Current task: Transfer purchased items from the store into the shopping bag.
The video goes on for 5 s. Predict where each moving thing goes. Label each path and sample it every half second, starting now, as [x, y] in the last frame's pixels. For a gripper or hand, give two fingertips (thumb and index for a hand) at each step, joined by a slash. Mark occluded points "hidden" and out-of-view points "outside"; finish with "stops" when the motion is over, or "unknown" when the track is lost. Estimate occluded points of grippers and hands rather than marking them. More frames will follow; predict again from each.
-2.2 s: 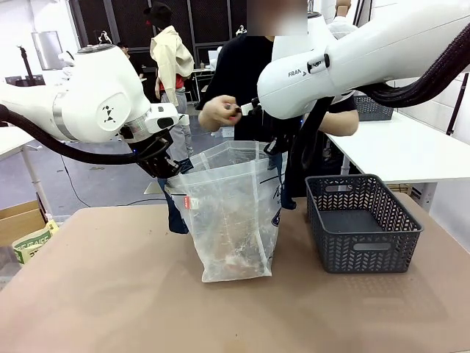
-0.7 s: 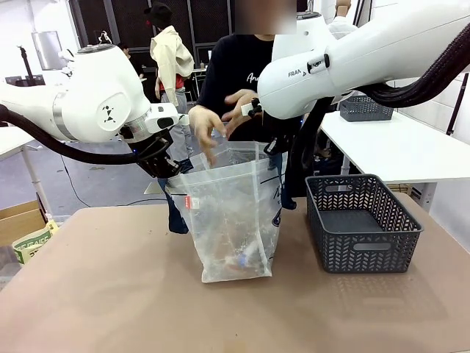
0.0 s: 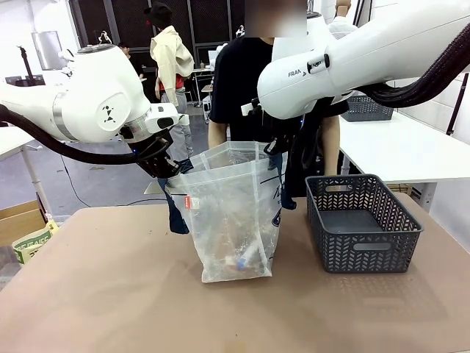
dark gray plastic basket: [363, 224] [363, 224] [363, 224] [363, 224] [358, 208] [357, 187] [372, 148] [390, 133] [411, 133] [424, 134] [425, 135]
hand on the left: outside outside outside outside outside outside [335, 131]/[338, 150] [365, 129]/[375, 140] [396, 127]/[404, 137] [405, 129]/[411, 140] [393, 136]/[393, 145]
hand on the right: outside [333, 188]/[340, 191] [333, 188]/[340, 191] [341, 166]/[339, 188] [332, 166]/[337, 176] [326, 159]/[335, 161] [331, 124]/[333, 132] [353, 118]/[357, 124] [373, 125]/[379, 130] [378, 133]/[383, 139] [366, 126]/[366, 134]
robot's left gripper: [172, 190]/[172, 190] [172, 190]/[172, 190] [172, 190]/[172, 190] [172, 190]/[172, 190] [172, 190]/[172, 190] [172, 190]/[172, 190] [177, 187]/[177, 187] [190, 179]/[190, 179] [202, 176]/[202, 176] [203, 176]/[203, 176] [206, 170]/[205, 170]
robot's right gripper: [280, 169]/[280, 169] [280, 169]/[280, 169] [280, 169]/[280, 169] [280, 169]/[280, 169] [280, 169]/[280, 169] [280, 169]/[280, 169] [274, 169]/[274, 169] [265, 172]/[265, 172] [257, 172]/[256, 173] [256, 171]/[255, 172] [253, 172]/[252, 172]

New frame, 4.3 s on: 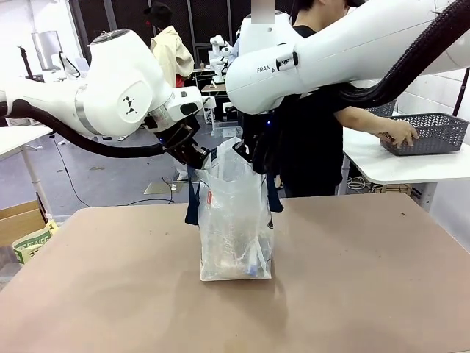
dark gray plastic basket: [366, 107] [366, 107] [366, 107] [366, 107] [366, 107] [366, 107] [366, 107] [366, 107] [366, 107] [375, 115] [387, 120]
hand on the left: [410, 126]/[419, 138] [398, 133]/[400, 143] [386, 140]/[382, 148] [347, 172]/[343, 181] [315, 196]/[311, 206] [322, 194]/[318, 205] [328, 193]/[323, 204] [327, 193]/[323, 204] [324, 193]/[319, 203] [321, 193]/[317, 202] [320, 193]/[315, 201]
hand on the right: [383, 135]/[390, 140] [371, 129]/[373, 136] [358, 122]/[355, 131] outside outside outside outside [334, 118]/[335, 121] outside [371, 110]/[369, 115] [378, 112]/[376, 117]
robot's left gripper: [203, 176]/[203, 176] [202, 174]/[202, 174] [209, 170]/[209, 170] [211, 171]/[211, 171] [210, 176]/[210, 176] [197, 175]/[197, 175] [196, 175]/[196, 175] [193, 173]/[193, 173] [197, 173]/[197, 173] [211, 169]/[211, 169] [211, 170]/[211, 170]
robot's right gripper: [256, 172]/[255, 172] [256, 171]/[255, 171] [249, 172]/[248, 172] [248, 172]/[248, 172] [248, 173]/[247, 173] [248, 175]/[247, 175] [247, 175]/[247, 175] [247, 176]/[247, 176] [246, 176]/[245, 176] [242, 178]/[241, 178] [242, 178]/[241, 177]

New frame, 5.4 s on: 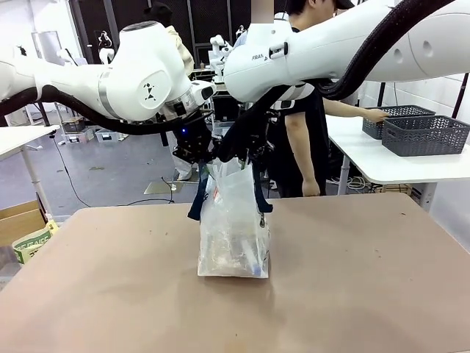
hand on the left: [319, 193]/[315, 201] [318, 193]/[314, 202] [317, 193]/[312, 203] [318, 194]/[313, 203] [317, 194]/[312, 204] [318, 195]/[314, 205] [321, 197]/[316, 206] [327, 199]/[322, 208] [330, 201]/[325, 211] outside outside
hand on the right: [389, 114]/[384, 120] [388, 114]/[383, 120] [346, 121]/[342, 129] outside outside outside outside outside outside outside outside
robot's left gripper: [211, 172]/[211, 172] [216, 174]/[215, 174] [221, 173]/[221, 173] [222, 173]/[221, 173] [229, 170]/[214, 173] [237, 165]/[208, 172] [243, 156]/[213, 167] [245, 162]/[215, 172] [243, 174]/[219, 180] [237, 176]/[226, 179] [232, 177]/[231, 177]

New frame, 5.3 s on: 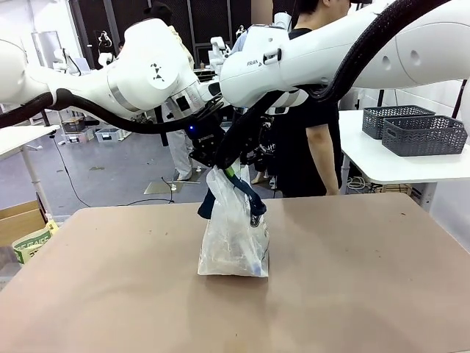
translucent shopping bag with navy handles: [234, 215] [234, 215] [234, 215] [234, 215] [234, 215] [234, 215] [234, 215] [234, 215] [233, 214] [206, 206] [172, 197]
white marker with blue cap: [250, 257] [251, 256] [251, 256] [251, 256] [251, 256] [251, 256] [251, 256] [251, 256] [251, 255] [220, 248] [181, 240]
robot's left gripper: [232, 176]/[231, 177] [231, 176]/[230, 177] [231, 177]/[230, 177] [231, 177]/[230, 177] [231, 177]/[230, 177] [231, 177]/[230, 177] [231, 177]/[230, 177] [231, 177]/[230, 177] [231, 177]/[230, 177] [212, 160]/[211, 160] [174, 142]/[173, 142]
robot's right gripper: [236, 175]/[235, 175] [234, 174]/[234, 174] [236, 175]/[233, 174] [248, 169]/[229, 161] [267, 166]/[238, 150] [294, 155]/[263, 147] [293, 140]/[274, 139] [297, 137]/[280, 136] stops

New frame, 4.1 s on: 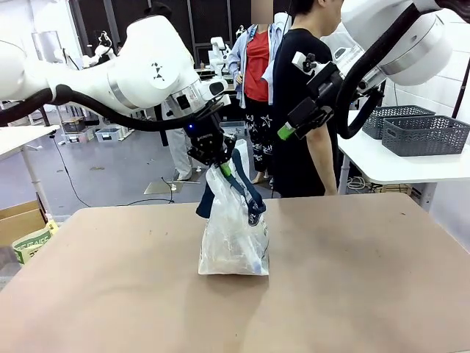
translucent shopping bag with navy handles: [233, 213] [199, 204] [165, 195] [131, 190] [98, 202] [64, 214] [59, 220] [59, 224] [56, 226] [52, 229] [46, 225]
white marker with blue cap: [250, 254] [212, 246] [173, 238] [136, 234] [106, 246] [75, 258] [70, 263] [68, 264] [65, 264] [61, 265] [59, 265]
robot's left gripper: [229, 176]/[228, 176] [205, 154]/[204, 154] [165, 142]/[164, 142] [128, 145]/[127, 145] [95, 146]/[94, 146] [55, 168]/[53, 167] [65, 188]/[64, 188] [65, 190]/[64, 190] [71, 187]/[64, 188] [83, 175]/[58, 177] [97, 150]/[62, 151]

